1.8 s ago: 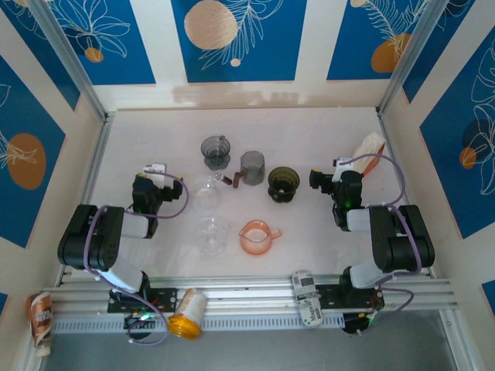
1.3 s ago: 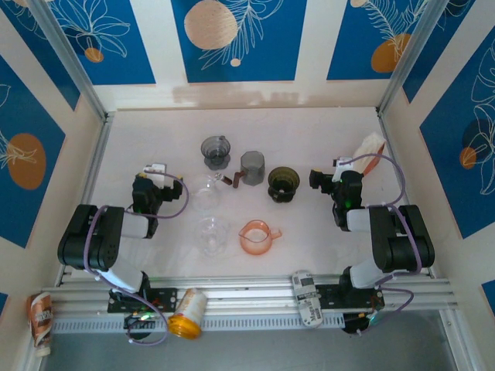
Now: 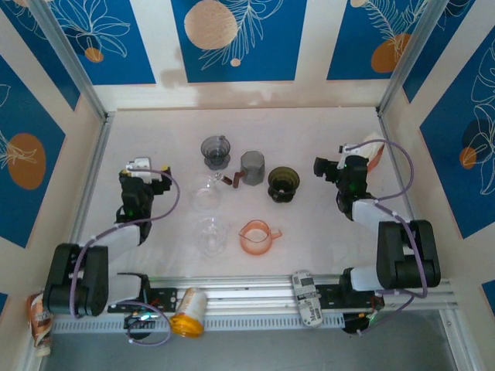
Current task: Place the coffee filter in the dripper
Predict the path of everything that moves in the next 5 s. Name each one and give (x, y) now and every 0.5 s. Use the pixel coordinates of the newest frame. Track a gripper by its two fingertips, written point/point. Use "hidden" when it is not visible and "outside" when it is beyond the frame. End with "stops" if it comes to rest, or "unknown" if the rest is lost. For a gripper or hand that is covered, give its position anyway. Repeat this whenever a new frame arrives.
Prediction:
clear plastic dripper: (212, 235) (212, 235) (212, 235) (212, 235) (212, 235) (212, 235) (213, 233) (216, 227) (219, 222) (229, 225) (244, 229)
orange glass pitcher: (257, 237) (257, 237) (257, 237) (257, 237) (257, 237) (257, 237) (257, 237) (257, 237) (257, 237) (249, 238) (247, 238)
robot's left gripper: (133, 169)/(162, 167) (104, 183)/(120, 160) (121, 168)/(135, 148) (170, 177)/(188, 166) (191, 210)/(212, 205) (187, 224)/(198, 221) (191, 235)/(199, 233) (198, 231)/(199, 231) (204, 218)/(205, 217) (210, 220)/(211, 220) (231, 224)/(232, 224)
robot's right gripper: (321, 159)/(347, 162) (344, 143)/(365, 161) (316, 156)/(336, 171) (277, 185)/(300, 188) (256, 211)/(274, 206) (248, 217)/(264, 211) (252, 214)/(271, 208) (272, 211)/(292, 208) (290, 225)/(308, 226) (276, 235)/(294, 234) (293, 217)/(312, 219)

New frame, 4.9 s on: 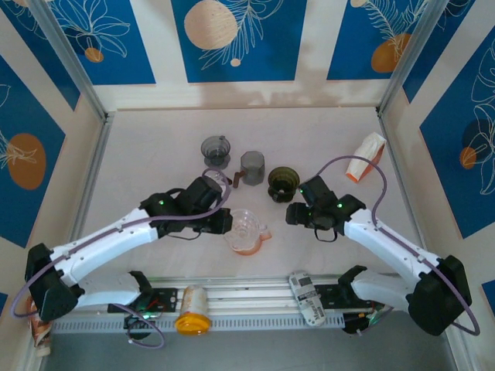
white and orange filter pack: (366, 157) (366, 157) (366, 157) (366, 157) (366, 157) (366, 157) (366, 157) (366, 157) (366, 157) (359, 155) (329, 142)
robot's left gripper: (229, 224)/(230, 224) (232, 221)/(233, 221) (229, 220)/(236, 222) (215, 212)/(241, 216) (188, 200)/(217, 201) (185, 212)/(212, 212) (181, 219)/(208, 218) stops
robot's right gripper: (292, 216)/(311, 219) (294, 218)/(313, 221) (293, 218)/(315, 221) (294, 215)/(317, 218) (304, 179)/(326, 187) (345, 163)/(358, 175) (360, 163)/(370, 172) (364, 161)/(372, 168) (365, 166)/(369, 169) (363, 164)/(363, 165) (334, 153)/(334, 153)

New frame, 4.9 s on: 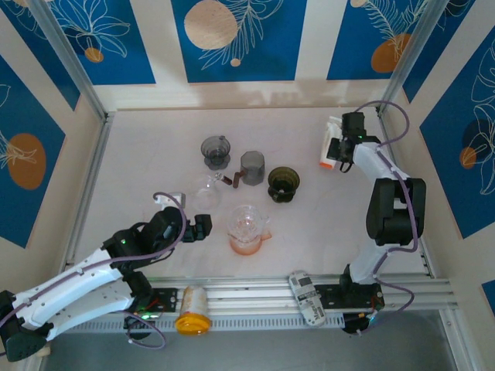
white and orange filter pack: (333, 142) (312, 143) (312, 151) stops
robot's left gripper: (178, 219)/(206, 217) (178, 219)/(205, 217) (178, 219)/(205, 218) (176, 220)/(203, 217) (169, 218)/(196, 215) stops
robot's right gripper: (340, 153)/(340, 153) (322, 152)/(322, 152) (320, 158)/(323, 158) (319, 158)/(328, 160) (315, 141)/(321, 143) (312, 142)/(316, 144) (315, 144)/(319, 145) (314, 140)/(319, 141) (315, 143)/(318, 143) (318, 142)/(318, 142) (324, 140)/(325, 140)

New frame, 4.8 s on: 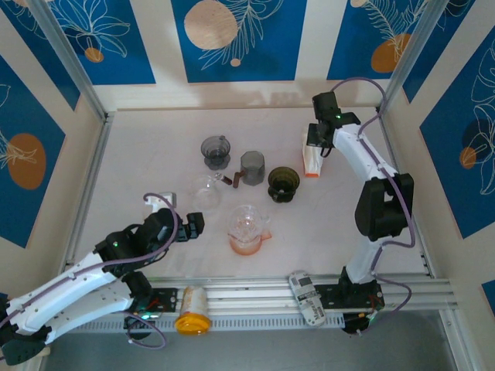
white paper coffee filter: (316, 151) (299, 167) (283, 182) (270, 201) (258, 218) (249, 222) stops
robot's left gripper: (169, 218)/(197, 215) (170, 216)/(198, 213) (169, 217)/(198, 214) (174, 217)/(203, 215) (178, 217)/(206, 215) (182, 216)/(209, 215) (187, 216)/(213, 216) (191, 212)/(217, 212) (210, 209)/(230, 210) (214, 214)/(230, 215) (216, 216)/(230, 216)
robot's right gripper: (321, 140)/(321, 140) (323, 140)/(324, 140) (290, 169)/(290, 169) (273, 201)/(273, 201) (259, 206)/(259, 206) (241, 207)/(241, 207) (233, 217)/(236, 216) (237, 207)/(250, 200) (252, 211)/(255, 210) (256, 211)/(256, 211) (257, 211)/(258, 211)

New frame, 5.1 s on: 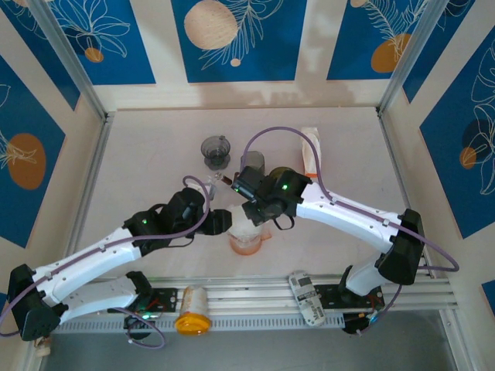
robot's left gripper: (216, 217)/(230, 217) (216, 218)/(230, 218) (215, 219)/(229, 219) (215, 219)/(230, 219) (217, 219)/(231, 220) (218, 220)/(231, 220) (219, 220)/(231, 220) (219, 220)/(231, 220) (218, 220)/(231, 220) (213, 217)/(232, 217) (191, 199)/(203, 194)
robot's right gripper: (256, 212)/(260, 209) (257, 213)/(269, 207) (254, 218)/(270, 210) (250, 221)/(267, 213) (251, 225)/(268, 217) (250, 226)/(266, 217) (251, 224)/(267, 215) (255, 214)/(273, 206) (261, 217)/(279, 209) (262, 210)/(281, 202) (278, 205)/(297, 200)

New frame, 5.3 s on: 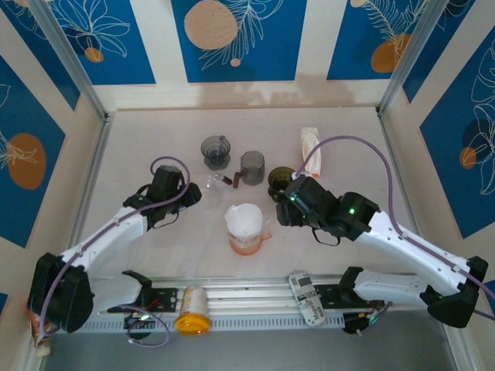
clear plastic dripper: (247, 224) (247, 224) (247, 224) (247, 224) (247, 224) (247, 224) (247, 224) (243, 223) (235, 221) (230, 220) (230, 220)
orange glass pitcher: (247, 238) (247, 238) (247, 238) (247, 238) (247, 238) (247, 238) (247, 238) (244, 237) (237, 236) (233, 235) (233, 235)
white paper coffee filter: (244, 221) (244, 221) (244, 221) (244, 221) (244, 221) (244, 221) (244, 221) (242, 220) (233, 218) (228, 217) (228, 217)
clear glass server with wooden handle: (207, 191) (209, 189) (206, 188) (203, 188) (200, 188) (194, 196) (187, 203) (179, 206) (174, 208) stops
robot's left gripper: (185, 198)/(196, 192) (186, 181)/(199, 176) (188, 179)/(198, 177) (191, 178)/(194, 177) (185, 182)/(185, 182) (176, 193)/(176, 193) (168, 201)/(169, 200) (160, 204)/(161, 203) (152, 206)/(152, 205) stops
robot's right gripper: (283, 209)/(301, 206) (288, 214)/(307, 211) (290, 215)/(309, 212) (292, 222)/(310, 220) (284, 236)/(300, 237) (274, 244)/(286, 244) (267, 246)/(277, 248) (261, 243)/(269, 245) (251, 238)/(259, 240) (250, 237)/(257, 240) (252, 249)/(259, 252)

